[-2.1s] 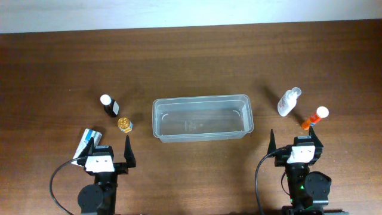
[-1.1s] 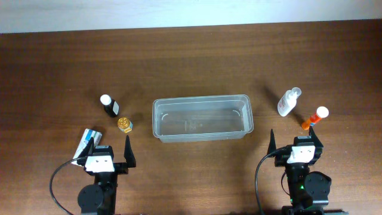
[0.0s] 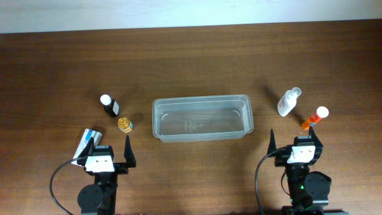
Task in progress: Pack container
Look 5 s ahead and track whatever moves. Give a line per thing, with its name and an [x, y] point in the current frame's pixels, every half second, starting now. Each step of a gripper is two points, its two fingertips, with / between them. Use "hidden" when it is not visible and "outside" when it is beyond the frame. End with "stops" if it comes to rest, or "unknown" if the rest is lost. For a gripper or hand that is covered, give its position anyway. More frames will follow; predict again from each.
white spray bottle: [289, 102] [289, 102] [289, 102] [289, 102] [289, 102] [289, 102] [289, 102] [290, 103] [287, 99] [260, 94] [244, 101]
robot's left gripper: [94, 138]/[127, 137] [98, 137]/[130, 137] [92, 125]/[126, 124] [98, 109]/[129, 105] [103, 108]/[132, 104] stops
robot's right gripper: [273, 131]/[306, 128] [274, 130]/[306, 129] [282, 115]/[316, 115] [280, 86]/[313, 86] [280, 89]/[310, 92] [281, 93]/[307, 96] [286, 91]/[300, 93] [290, 91]/[296, 92] [288, 87]/[293, 88] [255, 79]/[261, 78] [239, 91]/[244, 90]

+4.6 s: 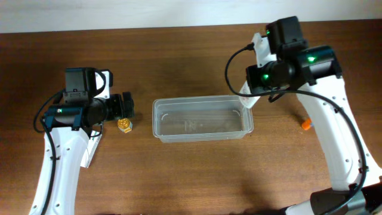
white spray bottle: [251, 93] [242, 102] [239, 105] [236, 107] [234, 108] stops
robot's right gripper: [249, 81]/[254, 80] [238, 92]/[242, 91] [236, 94]/[243, 92] [235, 95]/[244, 93] [235, 95]/[244, 93] [234, 96]/[244, 94] [235, 89]/[245, 86] [305, 73]/[329, 80] [313, 99]/[334, 109] [309, 105]/[328, 114] [309, 111]/[321, 117]

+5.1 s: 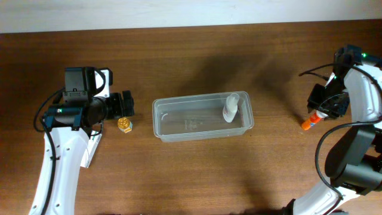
orange tube with white cap: [315, 118] [304, 109] [293, 99] [271, 95] [246, 104] [243, 107] [243, 114] [242, 117] stops
robot's right gripper: [309, 112]/[321, 117] [312, 113]/[318, 116] [305, 107]/[310, 108] [267, 96]/[272, 95] [244, 104]/[249, 102] [242, 107]/[246, 105] [243, 113]/[246, 111] [243, 118]/[247, 117] [241, 115]/[250, 112] stops

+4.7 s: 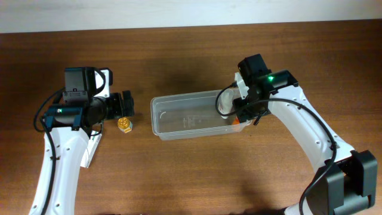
dark bottle with white cap: hidden hidden hidden hidden [110, 106] [111, 106] [112, 105] [139, 102] [185, 98] [210, 109] [214, 113]
robot's left gripper: [103, 106]/[132, 101] [103, 106]/[132, 101] [102, 105]/[132, 101] [100, 101]/[130, 97] [95, 100]/[122, 92] [107, 101]/[115, 98] [108, 101]/[115, 99] [121, 78]/[129, 77] [185, 84]/[193, 86] [211, 100]/[218, 101] [209, 104]/[221, 105]
robot's right gripper: [239, 116]/[252, 111] [235, 117]/[247, 112] [270, 84]/[289, 83] [291, 93]/[312, 96] [288, 93]/[309, 97] stops

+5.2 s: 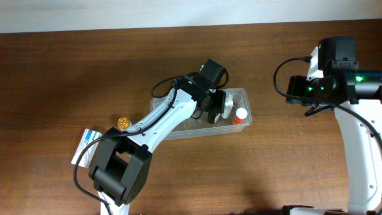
dark bottle with white cap: [214, 113] [214, 113] [214, 113] [214, 113] [214, 113] [214, 113] [214, 113] [214, 113] [215, 114] [218, 115] [220, 117]
small jar with gold lid: [125, 125] [125, 125] [125, 125] [125, 125] [125, 125] [125, 125] [125, 121] hidden hidden hidden [192, 123]
robot's left gripper: [207, 103]/[223, 105] [161, 80]/[192, 79] [114, 108]/[142, 99] [112, 124]/[138, 114] [120, 130]/[135, 124] [121, 131]/[133, 126] [121, 127]/[132, 124] [131, 105]/[142, 102] [176, 104]/[188, 105] [197, 118]/[209, 120] [197, 121]/[212, 122]

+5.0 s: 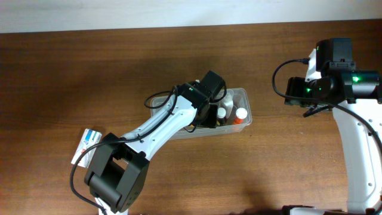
white Panadol box: [87, 148] [87, 148] [87, 148] [87, 148] [88, 148] [90, 148] [95, 145] [106, 106] [154, 92] [177, 106] [178, 108]
robot's left gripper: [197, 121]/[212, 122] [187, 117]/[203, 118] [89, 113]/[116, 101] [65, 145]/[94, 130] [69, 149]/[96, 135] [80, 152]/[102, 142] [94, 147]/[103, 142] [98, 109]/[107, 106] [166, 87]/[174, 92] [176, 99]/[182, 106] [174, 98]/[183, 108]

